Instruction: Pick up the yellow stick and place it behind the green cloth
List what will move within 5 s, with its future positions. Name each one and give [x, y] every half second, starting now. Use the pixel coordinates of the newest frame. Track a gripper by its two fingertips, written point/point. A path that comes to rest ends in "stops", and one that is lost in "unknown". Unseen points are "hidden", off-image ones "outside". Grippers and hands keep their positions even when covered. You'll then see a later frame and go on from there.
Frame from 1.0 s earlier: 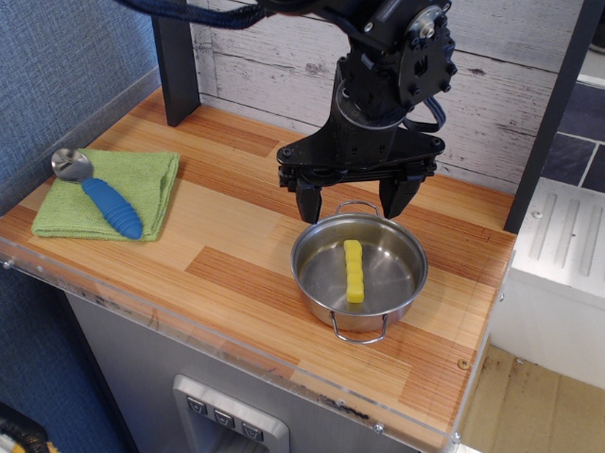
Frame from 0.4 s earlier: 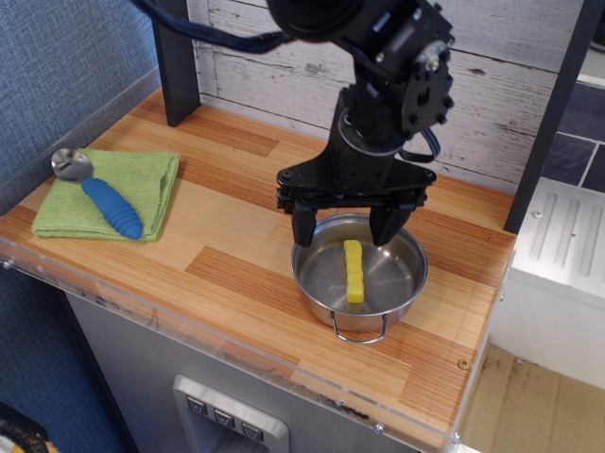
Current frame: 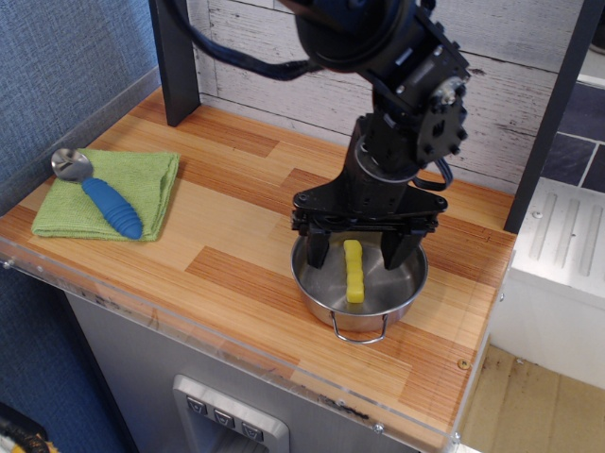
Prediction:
yellow stick: [354, 271] [353, 271] [353, 272] [349, 269] [358, 228] [334, 176] [285, 147] [263, 141] [234, 133] [228, 139] [220, 147]
black gripper: [315, 267]/[390, 269] [323, 282]/[379, 285] [332, 297]/[368, 301] [328, 293]/[358, 295] [337, 253]/[368, 254] [319, 201]/[348, 197] [284, 170]/[306, 160] [268, 164]/[287, 154] [243, 154]/[259, 144] [238, 158]/[257, 145] [231, 169]/[268, 142]

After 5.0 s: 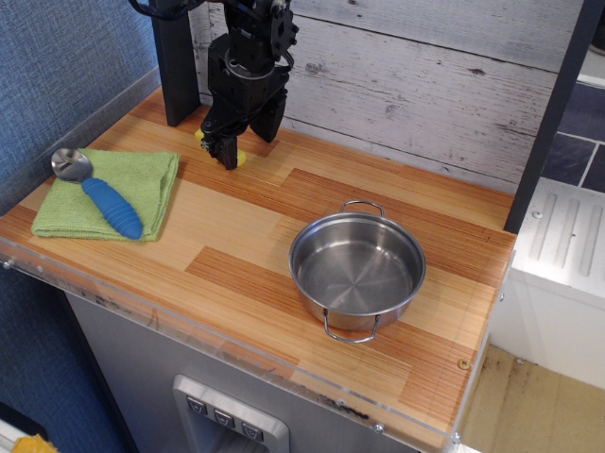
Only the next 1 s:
black gripper: [231, 169]/[268, 142] [231, 162]/[275, 135] [228, 125]/[276, 95]

